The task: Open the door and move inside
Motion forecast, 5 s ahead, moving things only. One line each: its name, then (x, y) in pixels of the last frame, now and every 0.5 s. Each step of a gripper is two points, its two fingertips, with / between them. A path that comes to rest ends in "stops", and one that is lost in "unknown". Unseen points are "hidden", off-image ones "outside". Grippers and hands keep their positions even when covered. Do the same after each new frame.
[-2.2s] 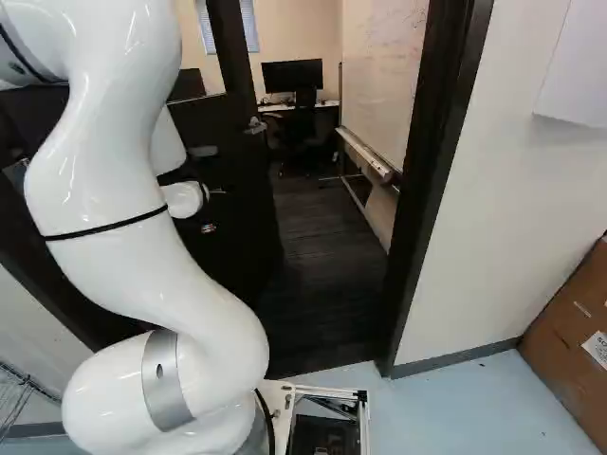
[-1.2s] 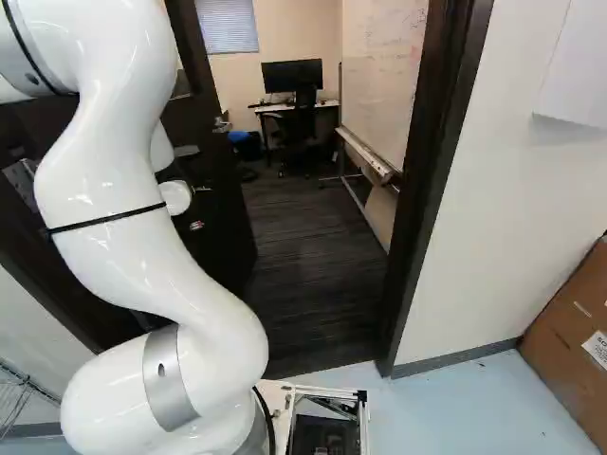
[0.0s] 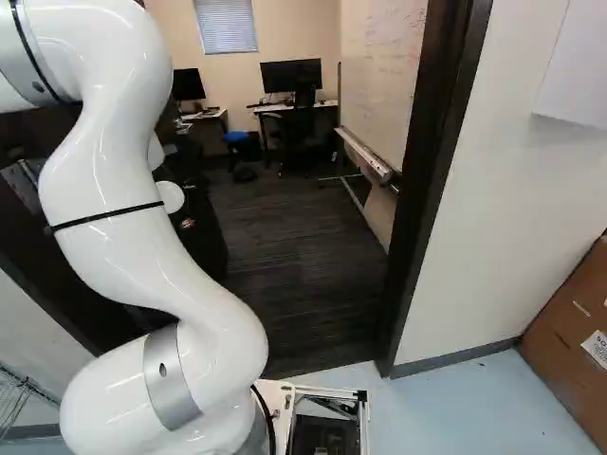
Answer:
dark wooden door: (116, 153) (108, 153) (106, 153) stops
black robot gripper: (192, 178)/(195, 183) (187, 177)/(191, 182) (194, 178)/(198, 183) (202, 178)/(206, 184) (212, 179)/(215, 185) (223, 180)/(226, 186) (234, 181)/(237, 187) (257, 187)/(261, 193) (283, 198)/(287, 205) (298, 209)/(303, 217) (301, 212)/(306, 221)

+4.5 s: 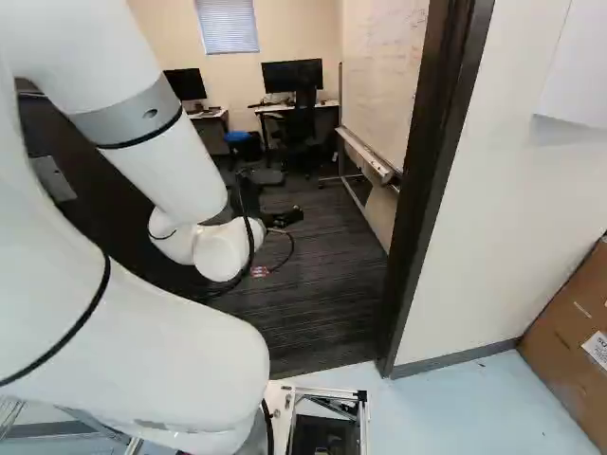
dark wooden door: (102, 155) (102, 155) (102, 156) (100, 161) (98, 166) (95, 177) (92, 193) (88, 208) (86, 222) (80, 234) (74, 243)

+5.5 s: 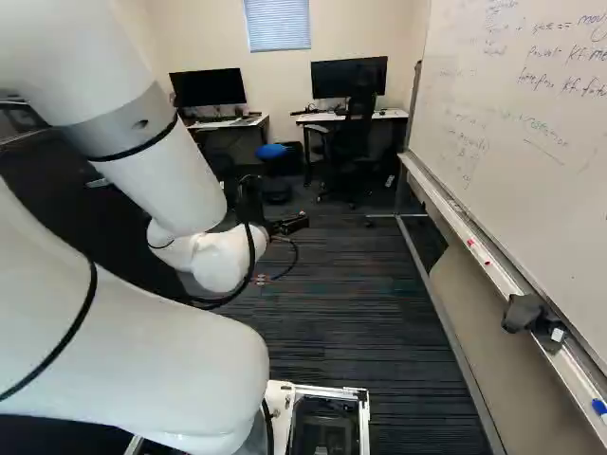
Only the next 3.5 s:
dark wooden door: (68, 252) (56, 268) (43, 294) (33, 339) (32, 384) (38, 419) (40, 436) hidden

